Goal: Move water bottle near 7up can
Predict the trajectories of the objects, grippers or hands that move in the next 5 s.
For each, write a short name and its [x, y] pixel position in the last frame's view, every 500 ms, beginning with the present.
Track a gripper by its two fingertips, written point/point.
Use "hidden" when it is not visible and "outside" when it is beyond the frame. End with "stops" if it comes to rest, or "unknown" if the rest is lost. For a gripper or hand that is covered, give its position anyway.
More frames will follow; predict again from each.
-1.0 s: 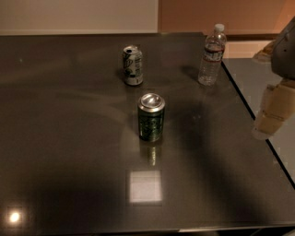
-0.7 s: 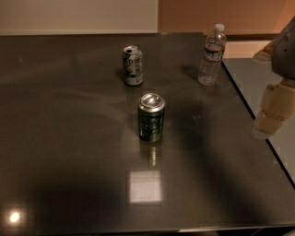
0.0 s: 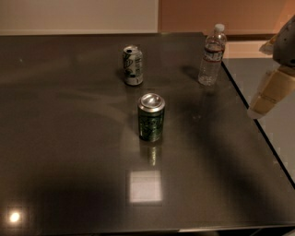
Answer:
clear plastic water bottle: [212, 56] [212, 56] [212, 56] [212, 56] [212, 56] [212, 56] [212, 56] [211, 53] [204, 50] [185, 46] [166, 47]
robot gripper: [253, 114]/[261, 50] [249, 98]/[267, 41] [240, 84]/[265, 35] [229, 70]/[259, 31] [217, 62]/[249, 29] [208, 58]/[236, 30] [202, 54]/[221, 34] [202, 49]/[208, 40] [197, 45]/[202, 36] [178, 41]/[183, 33] [159, 43]/[165, 34]

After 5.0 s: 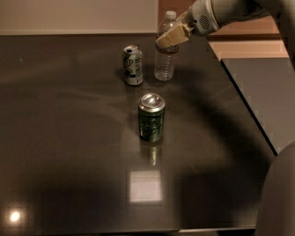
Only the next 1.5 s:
clear plastic water bottle: [166, 47] [159, 54] [157, 59] [157, 58]
robot gripper: [159, 43]/[165, 34] [151, 51]/[157, 40] [148, 55]/[154, 45] [149, 56]/[155, 44]

